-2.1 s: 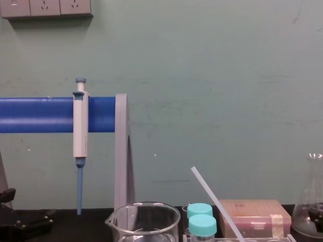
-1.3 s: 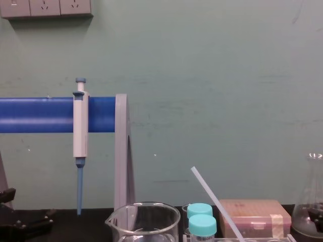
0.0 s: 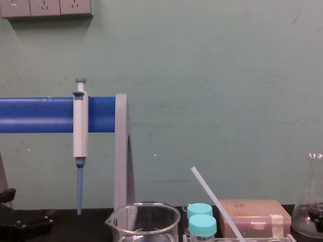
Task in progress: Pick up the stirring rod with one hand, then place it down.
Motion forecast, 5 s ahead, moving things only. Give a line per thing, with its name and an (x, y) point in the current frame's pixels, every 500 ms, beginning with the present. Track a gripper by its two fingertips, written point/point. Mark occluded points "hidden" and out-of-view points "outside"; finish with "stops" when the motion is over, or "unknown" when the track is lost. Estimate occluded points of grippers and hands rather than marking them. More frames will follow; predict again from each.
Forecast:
right gripper: (309, 214)/(322, 206) (309, 214)/(322, 206) (309, 214)/(322, 206) (309, 214)/(322, 206) (309, 214)/(322, 206) (304, 202)/(322, 193) (292, 174)/(321, 162) (242, 153)/(266, 142) (196, 173)/(217, 159) (185, 198)/(207, 183) (186, 198)/(208, 185)

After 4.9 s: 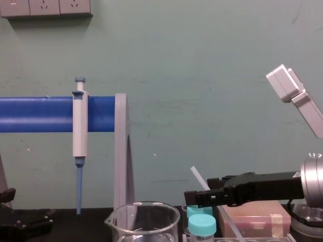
translucent white stirring rod: (232, 225) (232, 225) (232, 225) (237, 215) (254, 173) (272, 131) (286, 98) (286, 102) (286, 103) (286, 101) (282, 102)
right gripper: (186, 198)/(208, 185) (187, 197)/(207, 185) (192, 195)/(204, 188) (203, 183)/(206, 180) (227, 137)/(231, 135) (252, 91)/(256, 89) (271, 55)/(276, 53) (271, 57)/(276, 55) (271, 58)/(276, 56) (271, 56)/(276, 54) (267, 57)/(273, 55)

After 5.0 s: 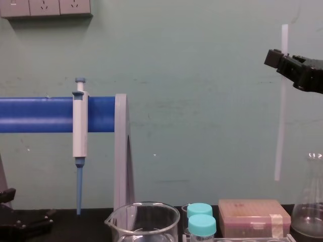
translucent white stirring rod: (282, 102) (282, 103) (282, 105) (281, 106) (282, 107) (280, 112) (278, 120) (271, 157) (259, 170) (249, 191) (247, 209)
right gripper: (267, 57)/(273, 55) (267, 58)/(273, 56) (267, 60)/(272, 58) (266, 60)/(272, 58) (267, 62)/(272, 59) (265, 66)/(271, 64) (262, 74)/(267, 73) (253, 111)/(257, 109) (242, 122)/(246, 120) (231, 143)/(235, 141) (227, 161)/(232, 159)

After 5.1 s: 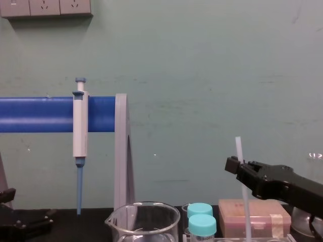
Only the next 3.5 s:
translucent white stirring rod: (247, 212) (247, 219) (242, 221) (242, 223) stops
right gripper: (227, 164)/(232, 162) (226, 172)/(231, 170) (220, 172)/(232, 168) (241, 172)/(261, 170) (269, 171)/(297, 172) (293, 193)/(322, 193) (297, 213)/(322, 206) (296, 212)/(322, 206)

